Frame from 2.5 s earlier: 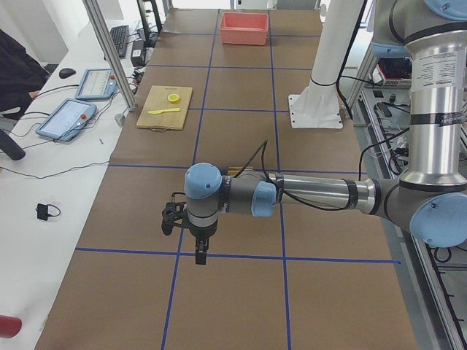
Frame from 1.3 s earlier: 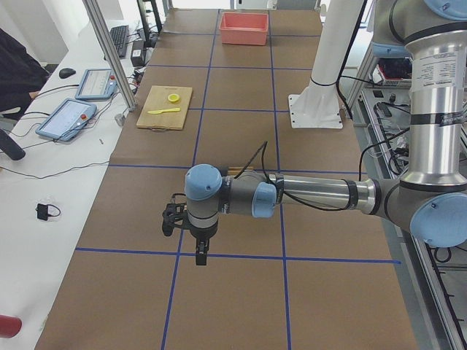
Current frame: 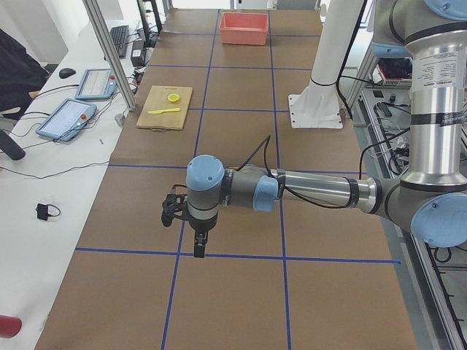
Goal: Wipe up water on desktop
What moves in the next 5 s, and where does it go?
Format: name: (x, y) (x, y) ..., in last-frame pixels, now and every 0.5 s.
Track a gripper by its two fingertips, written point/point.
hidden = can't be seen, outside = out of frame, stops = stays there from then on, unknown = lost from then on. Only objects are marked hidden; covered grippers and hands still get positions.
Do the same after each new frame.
robot's left gripper: (200, 254)/(204, 227) (195, 251)/(201, 225) (199, 258)/(204, 231) (201, 253)/(206, 227) (199, 224)/(197, 198) (205, 193)/(200, 171) (213, 187)/(208, 167) (215, 182)/(211, 163) (214, 179)/(211, 165) (213, 175)/(211, 169) (212, 174)/(212, 170)

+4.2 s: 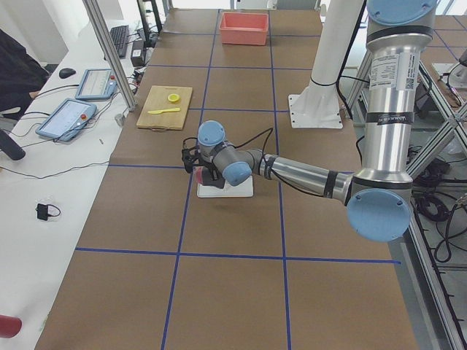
grey and pink cloth: (209, 176) (209, 175) (208, 174) (208, 173) (204, 167) (195, 148) (186, 127) (195, 114) (204, 101) (212, 88) (217, 81)
robot's left gripper: (213, 177)/(211, 168) (212, 175)/(211, 169) (213, 172)/(213, 171) (212, 168)/(212, 168) (206, 158)/(206, 158) (195, 132)/(195, 132) (187, 111)/(187, 110) (194, 99)/(194, 99) (205, 86)/(205, 86) (211, 74)/(211, 73) (214, 66)/(214, 65)
robot's right gripper: (239, 2)/outside (239, 2)/outside (239, 2)/outside (239, 2)/outside (237, 0)/outside (234, 2)/outside (227, 6)/(224, 2) (225, 16)/(218, 13) (227, 37)/(217, 35) (233, 51)/(221, 48) (237, 60)/(225, 56)

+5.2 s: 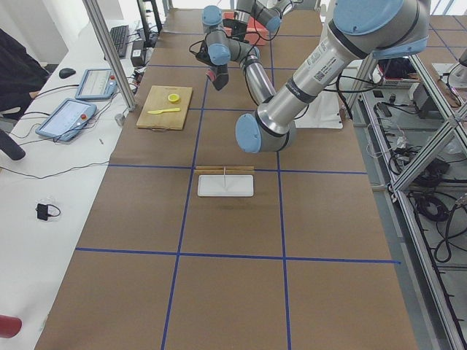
grey and pink cloth: (218, 78) (224, 76) (228, 75) (230, 75) (230, 76) (230, 77) (230, 77) (226, 71) (223, 66) hidden hidden
robot's left gripper: (217, 65)/(216, 65) (224, 63)/(224, 62) (226, 63)/(226, 63) (229, 62)/(228, 62) (229, 64)/(229, 64) (229, 66)/(229, 65) (229, 66)/(229, 66) (229, 70)/(220, 65) (222, 80)/(208, 69) (211, 96)/(200, 82) (205, 109)/(198, 94)
robot's right gripper: (238, 62)/(226, 58) (239, 63)/(227, 59) (237, 65)/(229, 62) (235, 65)/(230, 63) (234, 65)/(231, 63) (233, 64)/(232, 64) (233, 64)/(233, 64) (230, 62)/(230, 62) (222, 49)/(222, 49) (218, 38)/(218, 38) (218, 37)/(218, 36)

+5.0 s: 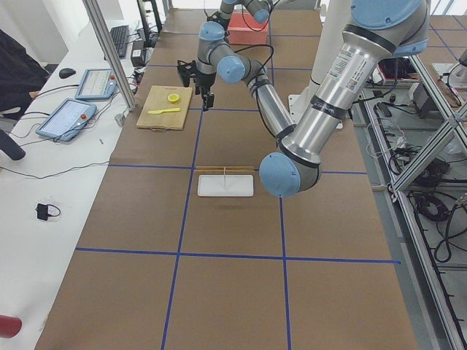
grey and pink cloth: hidden hidden hidden (252, 73) (252, 74) (249, 72) (238, 65) (237, 63) (236, 60) (236, 58) (252, 62)
robot's left gripper: (205, 110)/(198, 95) (201, 124)/(197, 109) (192, 133)/(193, 118) (186, 138)/(187, 124) (190, 155)/(191, 140) (204, 182)/(206, 165) (207, 192)/(210, 174) (207, 196)/(209, 178) (207, 199)/(208, 181) (205, 200)/(206, 182) (203, 200)/(205, 182)
robot's right gripper: (219, 38)/(218, 37) (226, 50)/(226, 50) (237, 61)/(237, 61) (255, 70)/(255, 70) (260, 72)/(260, 72) (246, 65)/(246, 65) (233, 56)/(233, 55) (220, 47)/(220, 46) (220, 49)/(220, 49) (238, 53)/(238, 53) (256, 56)/(256, 56)

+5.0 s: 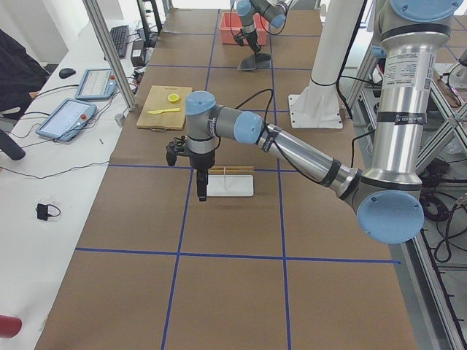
grey and pink cloth: (254, 63) (244, 61) (235, 59) (222, 51) (208, 40) (216, 30) (231, 20) (241, 14) (242, 21) (242, 28) (242, 29)
robot's left gripper: (203, 200)/(204, 182) (203, 203)/(205, 185) (202, 207)/(205, 188) (199, 216)/(202, 196) (196, 225)/(201, 204) (207, 251)/(212, 227) (207, 281)/(211, 256) (206, 287)/(210, 261) (205, 286)/(209, 260) (203, 281)/(207, 255) (202, 266)/(205, 241)
robot's right gripper: (257, 56)/(257, 56) (250, 57)/(250, 57) (232, 53)/(232, 53) (215, 50)/(215, 50) (204, 34)/(204, 34) (211, 10)/(211, 10) (229, 2)/(229, 2) (241, 4)/(241, 4) (241, 7)/(239, 2) (235, 6)/(232, 0) (232, 7)/(231, 2)

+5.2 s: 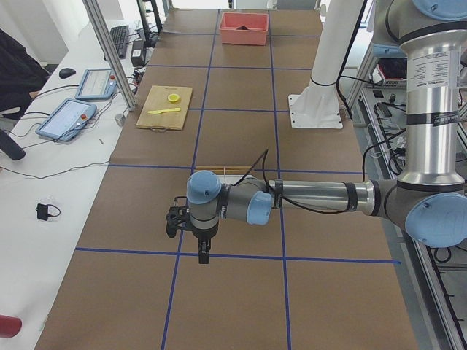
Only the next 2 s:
robot's left gripper: (205, 259)/(207, 234) (216, 256)/(217, 231) (217, 260)/(217, 235) (207, 260)/(208, 235) (206, 260)/(207, 234)

